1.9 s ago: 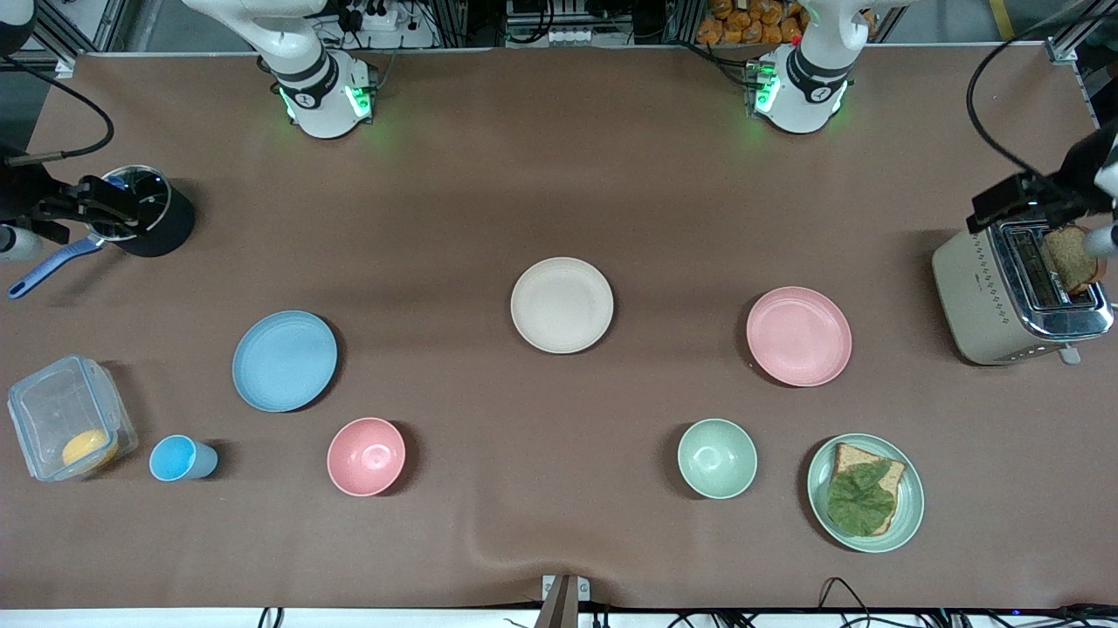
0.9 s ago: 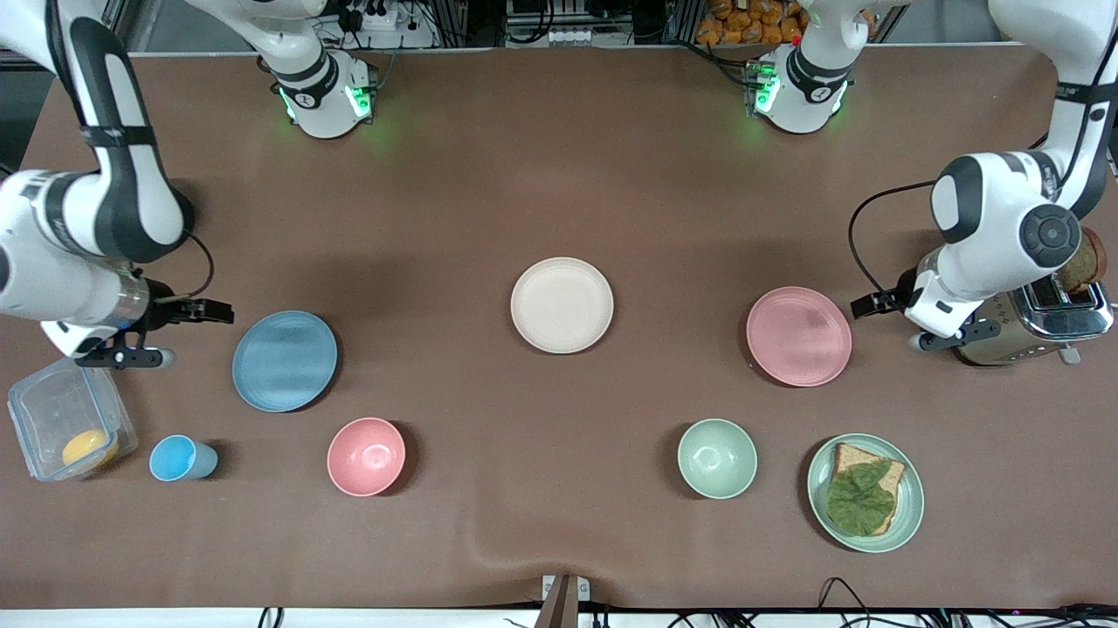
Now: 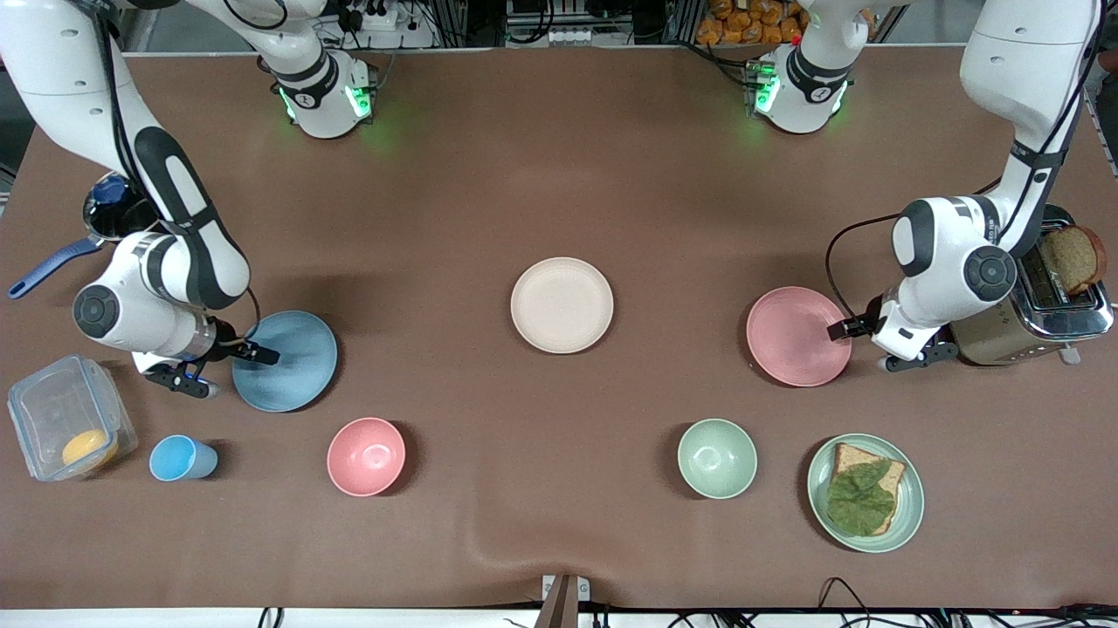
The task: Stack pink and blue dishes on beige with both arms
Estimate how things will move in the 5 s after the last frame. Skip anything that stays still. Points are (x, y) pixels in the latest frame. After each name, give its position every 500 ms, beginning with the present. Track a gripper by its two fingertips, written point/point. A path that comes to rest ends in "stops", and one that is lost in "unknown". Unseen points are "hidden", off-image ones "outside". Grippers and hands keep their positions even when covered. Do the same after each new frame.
pink plate: (798, 335) (802, 341) (804, 347) (788, 348) (746, 339) (703, 331) (691, 327) (690, 326) (681, 316) (639, 298) (580, 282)
blue plate: (285, 361) (289, 364) (285, 360) (268, 350) (250, 347) (233, 344) (229, 339) (273, 322) (298, 313) (282, 317) (251, 315)
robot's left gripper: (832, 338)/(870, 328) (839, 336)/(853, 332) (847, 338)/(849, 337) (843, 333)/(845, 333) (768, 316)/(770, 315) (747, 312)/(750, 312) (741, 310)/(742, 310) (739, 310)/(742, 310) (736, 301)/(739, 301) (688, 280)/(691, 279) (624, 267)/(626, 267)
robot's right gripper: (238, 345)/(274, 358) (254, 354)/(262, 357) (232, 340)/(234, 341) (216, 331)/(219, 332) (188, 326)/(190, 327) (180, 326)/(182, 326) (166, 326)/(168, 327) (216, 320)/(218, 320) (248, 312)/(250, 312) (215, 312)/(218, 313) (190, 312)/(193, 312)

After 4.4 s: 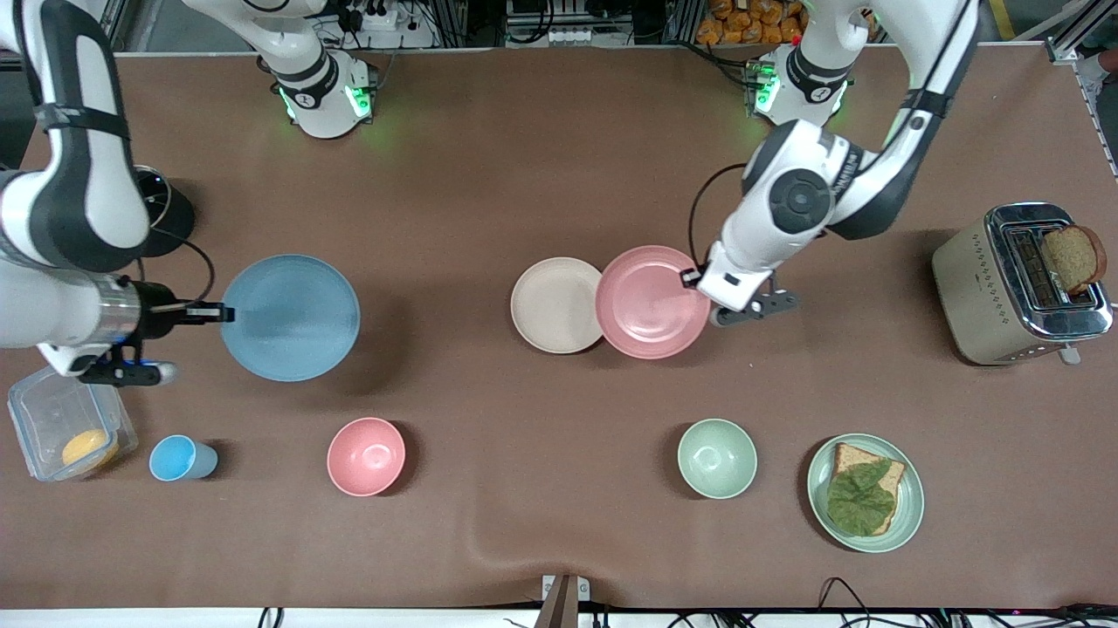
pink plate: (652, 302) (584, 281) (574, 287) (566, 293) (561, 298) (562, 302) (562, 302) hidden hidden hidden hidden
blue plate: (290, 318) (249, 316) (267, 313) (287, 311) (327, 308) (409, 305) (479, 303) (514, 303) (548, 302) (561, 302) (561, 302)
robot's left gripper: (703, 286)/(705, 286) (630, 266)/(632, 266) (603, 272)/(605, 271) (603, 278)/(605, 278) (596, 291)/(612, 287) (731, 325)/(783, 300) (877, 269)/(943, 247) (919, 248)/(988, 233) stops
robot's right gripper: (230, 314)/(233, 314) (188, 311)/(190, 312) (193, 313)/(195, 313) (205, 310)/(208, 310) (273, 298)/(275, 299) (363, 289)/(365, 290) (440, 280)/(442, 281) (504, 270)/(506, 271) (506, 264)/(522, 276) (384, 260)/(431, 282) (175, 306)/(233, 303)

